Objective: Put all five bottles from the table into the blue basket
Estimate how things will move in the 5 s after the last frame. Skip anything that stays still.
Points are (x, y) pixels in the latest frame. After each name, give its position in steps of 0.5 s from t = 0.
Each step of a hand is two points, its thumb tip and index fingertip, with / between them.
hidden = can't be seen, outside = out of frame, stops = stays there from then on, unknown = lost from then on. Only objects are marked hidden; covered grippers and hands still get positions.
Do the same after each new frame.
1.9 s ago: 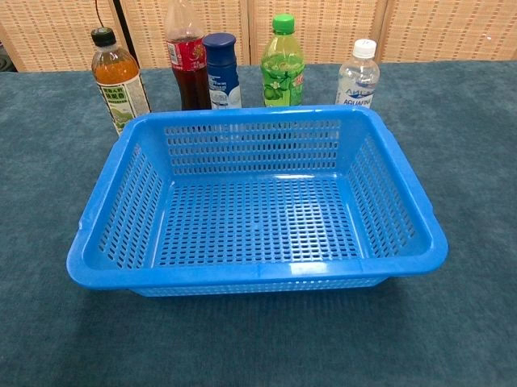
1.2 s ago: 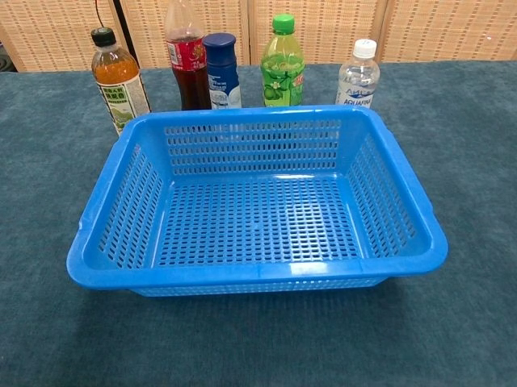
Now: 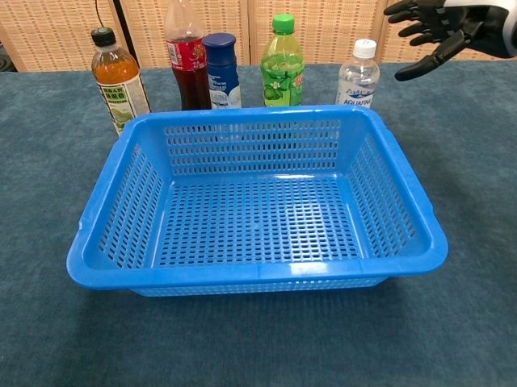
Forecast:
clear Aquafina water bottle: (355, 90) (355, 90) (355, 93) (374, 60) (384, 19) (335, 81) (331, 156) (334, 165) stops
right robot hand: (397, 77)/(385, 12) (352, 89)/(343, 33) (335, 92)/(340, 65) (355, 52)/(361, 25) outside (297, 91)/(300, 52) (346, 103)/(320, 14) (378, 32)/(365, 1) (325, 73)/(324, 25) (276, 86)/(284, 34) (257, 77)/(266, 44)

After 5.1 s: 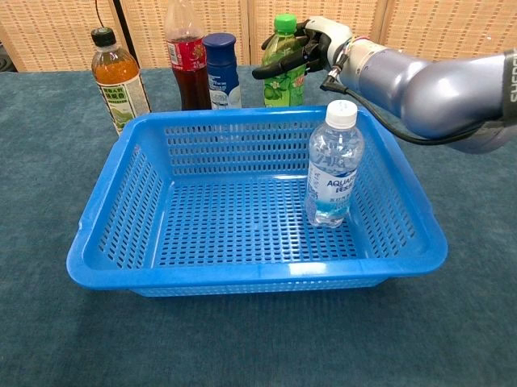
clear Aquafina water bottle: (334, 165) (334, 165) (334, 165) (334, 166) (334, 171) (337, 191) (340, 212) stops
green tea bottle with green cap: (284, 77) (294, 46) (310, 9) (345, 19) (341, 58) (337, 102) (344, 144) (337, 145) stops
left robot hand: outside outside outside outside outside outside outside outside (65, 100)/(65, 25) (99, 102)/(95, 35) (146, 99)/(134, 43)
right robot hand: (254, 74)/(263, 47) (261, 59)/(277, 34) outside outside (306, 43)/(311, 6) (311, 80)/(301, 25) (351, 64)/(343, 0) outside outside outside outside

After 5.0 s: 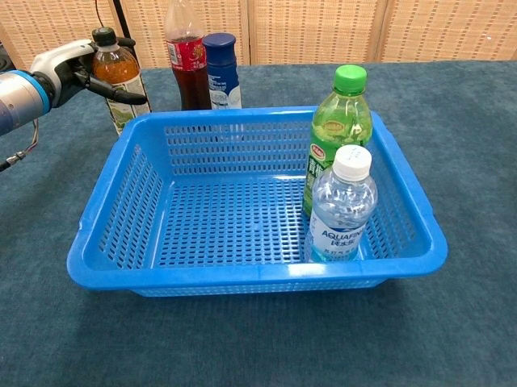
amber tea bottle with black cap: (122, 93) (125, 81) (99, 38) (124, 68) (198, 136) (215, 176) stops
cola bottle with red label: (188, 56) (188, 56) (188, 56) (188, 56) (188, 56) (188, 56) (188, 56) (188, 56) (188, 56) (189, 55) (183, 42)
left robot hand: (145, 100)/(133, 43) (147, 83)/(134, 45) (122, 39)/(108, 3) (148, 78)/(164, 27) (220, 153)/(238, 94) (214, 186)/(256, 64) (114, 74)/(118, 21) (89, 49)/(76, 2) (158, 62)/(146, 13) (199, 66)/(188, 22) (196, 47)/(186, 20)

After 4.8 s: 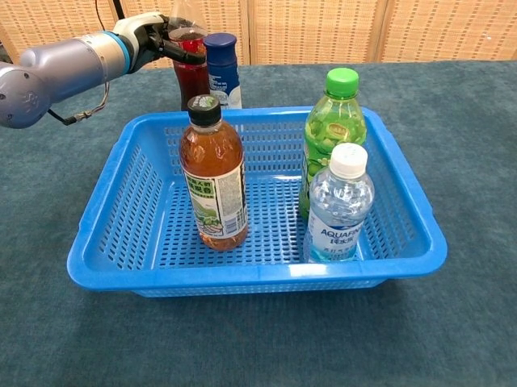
green tea bottle with green cap: (331, 148) (331, 148) (331, 148) (331, 148) (331, 148) (331, 149) (336, 154) (340, 157) stops
cola bottle with red label: (191, 53) (166, 21) (137, 2) (177, 50) (207, 89) (190, 130) (208, 162) (244, 180) stops
blue and white salt bottle: (224, 86) (224, 86) (224, 86) (224, 86) (224, 86) (224, 86) (224, 86) (224, 86) (224, 86) (222, 79) (217, 45)
left robot hand: (204, 60)/(194, 25) (180, 22)/(170, 9) outside (187, 53)/(220, 19) (216, 61)/(245, 8) outside outside (164, 64)/(159, 19) (221, 93)/(217, 43) (234, 79)/(232, 54) (232, 35)/(242, 21)

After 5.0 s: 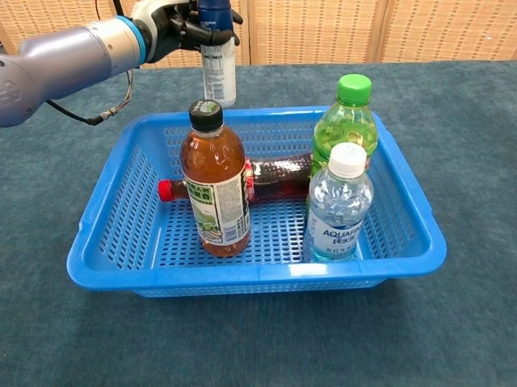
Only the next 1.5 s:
blue and white salt bottle: (217, 45) (205, 2) (206, 56) (200, 103)
left robot hand: (232, 35)/(242, 21) outside (222, 46)/(257, 25) (196, 119)/(240, 36)

